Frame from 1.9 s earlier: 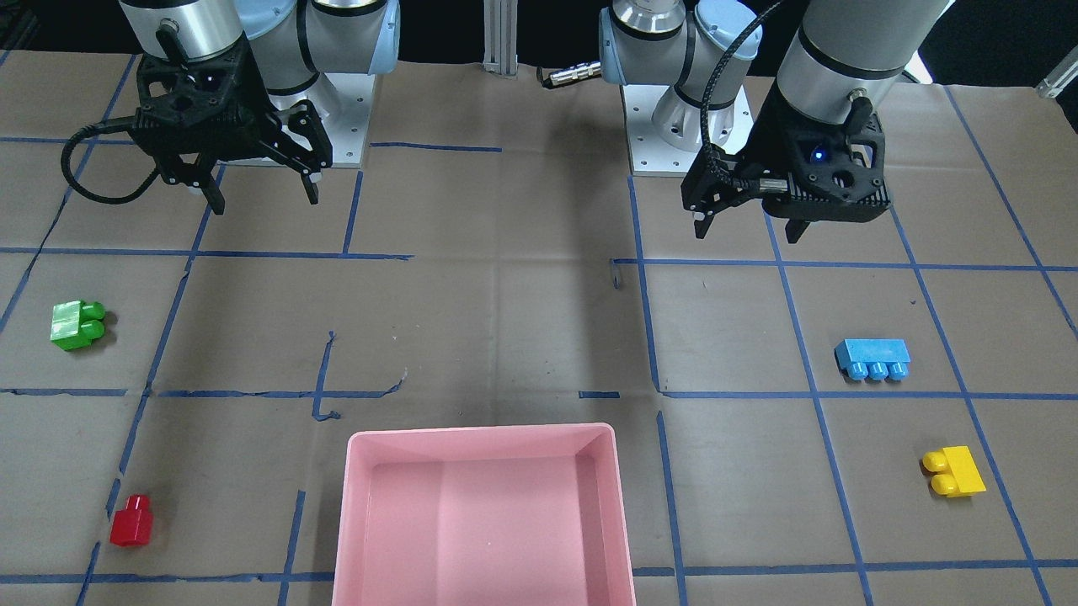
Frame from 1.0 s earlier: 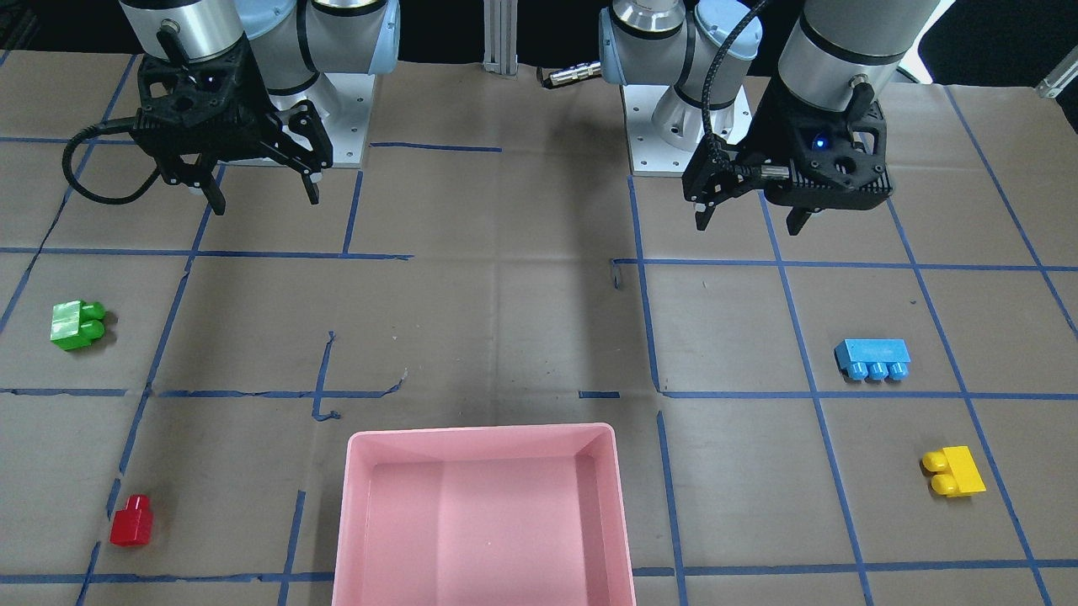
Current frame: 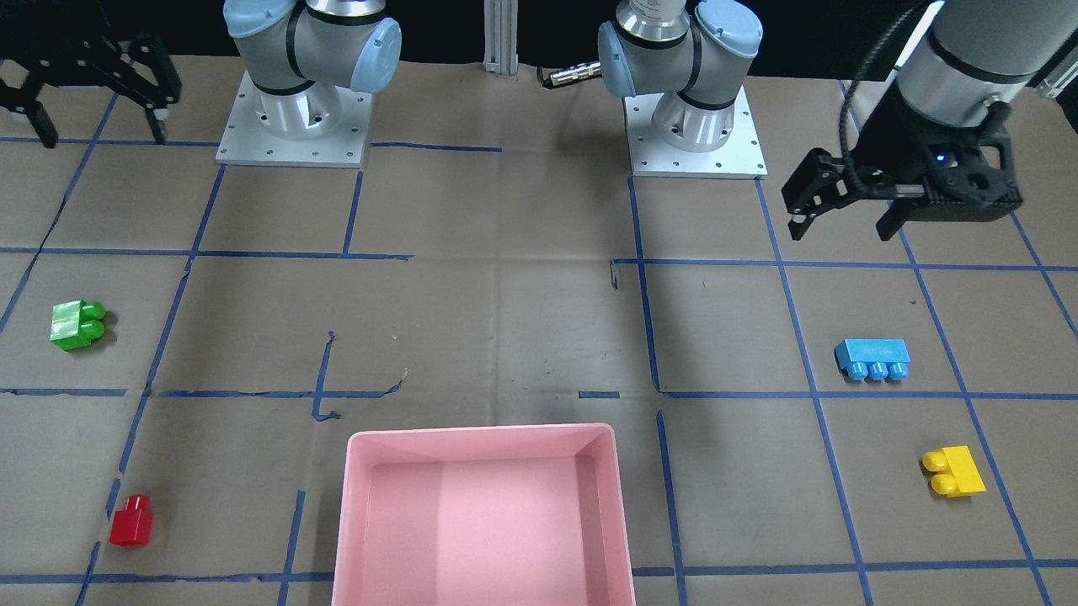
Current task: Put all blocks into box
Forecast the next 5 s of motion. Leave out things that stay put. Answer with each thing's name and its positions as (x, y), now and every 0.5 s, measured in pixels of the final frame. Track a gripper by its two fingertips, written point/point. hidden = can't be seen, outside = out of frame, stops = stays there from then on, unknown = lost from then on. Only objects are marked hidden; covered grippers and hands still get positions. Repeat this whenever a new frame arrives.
green block: (78, 325) (78, 325) (78, 325) (78, 325) (78, 325) (78, 325) (78, 325) (72, 323) (65, 321) (58, 319) (28, 331)
robot's left gripper: (883, 237)/(803, 236) (1013, 246)/(939, 240) (1015, 260)/(945, 248) (986, 283)/(922, 245) (968, 296)/(928, 239) (946, 331)/(923, 276) (906, 355)/(887, 304) (882, 377)/(865, 328) (875, 376)/(858, 329) stops
robot's right gripper: (156, 142)/(57, 146) (73, 126)/outside (74, 186)/outside (66, 251)/outside (69, 290)/(1, 298) (98, 315)/(31, 326) (106, 324)/(40, 337) (110, 327)/(46, 340) (111, 324)/(57, 334) (98, 322)/(55, 329) (54, 325)/(6, 334)

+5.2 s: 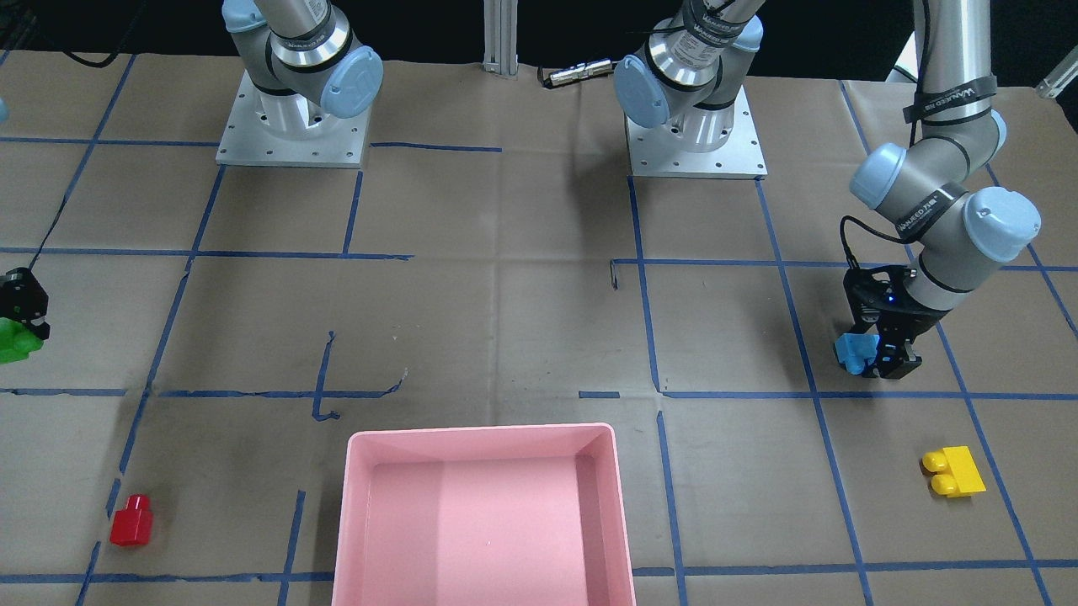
green block: (12, 338) (207, 399) (356, 456) (476, 510) (497, 521) (504, 525) (510, 529) (510, 529) (510, 528) (502, 524) (502, 524)
long blue block: (873, 355) (875, 354) (918, 352) (987, 349) (931, 391) (858, 440) (781, 486) (671, 515) (565, 542) (584, 539) (584, 539)
robot's left gripper: (866, 373)/(854, 334) (869, 372)/(859, 341) (913, 382)/(898, 350) (999, 377)/(971, 340) (1004, 391)/(964, 351) (929, 443)/(876, 408) (793, 485)/(735, 466) (635, 509)/(580, 503) (583, 520)/(533, 516) (592, 528)/(522, 523) (673, 503)/(583, 502)
robot's right gripper: (48, 337)/outside (198, 386)/(146, 412) (440, 452)/(404, 492) (506, 470)/(467, 522) (469, 465)/(415, 528) (265, 456)/(184, 502) (172, 477)/(86, 502) (166, 502)/(88, 513) (157, 503)/(82, 511) (163, 510)/(90, 519) (171, 513)/(111, 521)

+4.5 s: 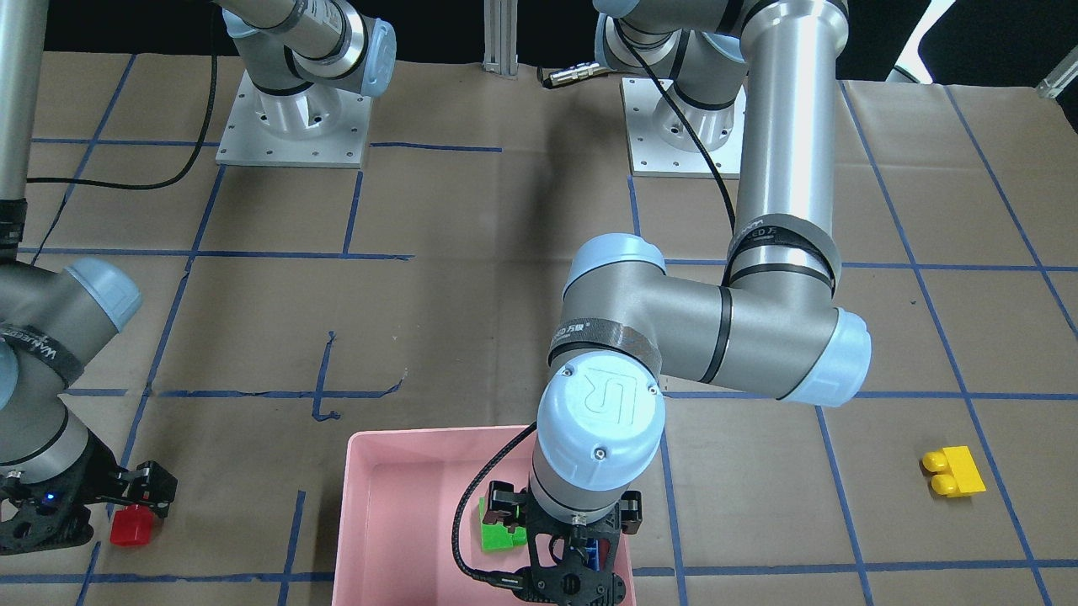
small red block: (131, 522) (131, 522) (132, 520) (136, 511) (297, 513) (453, 519) (462, 535) (449, 552) (436, 569) (423, 586) (423, 586)
yellow block: (953, 471) hidden hidden (953, 471) (953, 471) (953, 471) (954, 472) (959, 474) (965, 476) (970, 478) (888, 476)
robot's left gripper: (592, 528)/(522, 523) (674, 502)/(584, 502) (884, 439)/(794, 446) outside/(1002, 404) outside/(1032, 425) (1031, 453)/(968, 453) (987, 459)/(929, 462) (979, 464)/(926, 468) (976, 468)/(933, 471) (983, 470)/(944, 472) (1033, 454)/(987, 454)
robot's right gripper: (163, 510)/(90, 519) (171, 513)/(111, 521) (146, 514)/(118, 518) (145, 502)/(114, 507) (337, 470)/(307, 472) (478, 508)/(449, 512) (506, 516)/(451, 527) (505, 511)/(430, 527) (418, 461)/(337, 483) (352, 286)/(267, 304) (374, 198)/(294, 209)

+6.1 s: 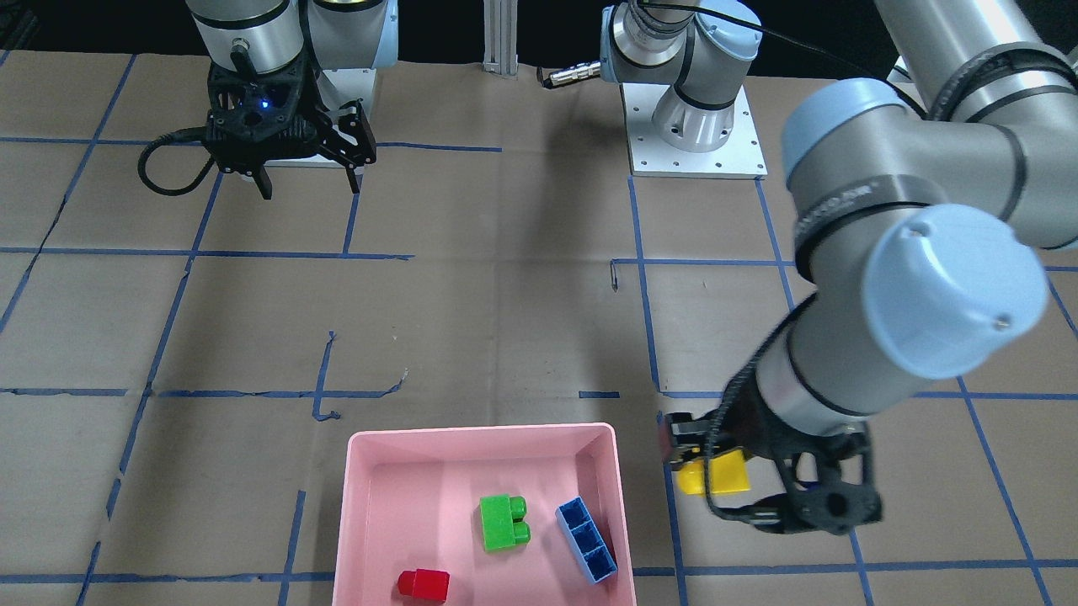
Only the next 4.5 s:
yellow block: (712, 471) (554, 515) (549, 525) (551, 534) stops
robot's left gripper: (728, 460)/(674, 465) (577, 492)/(526, 496) (565, 510)/(513, 514) (615, 495)/(533, 501) (735, 378)/(646, 376) (766, 260)/(681, 254) (762, 230)/(679, 224) stops

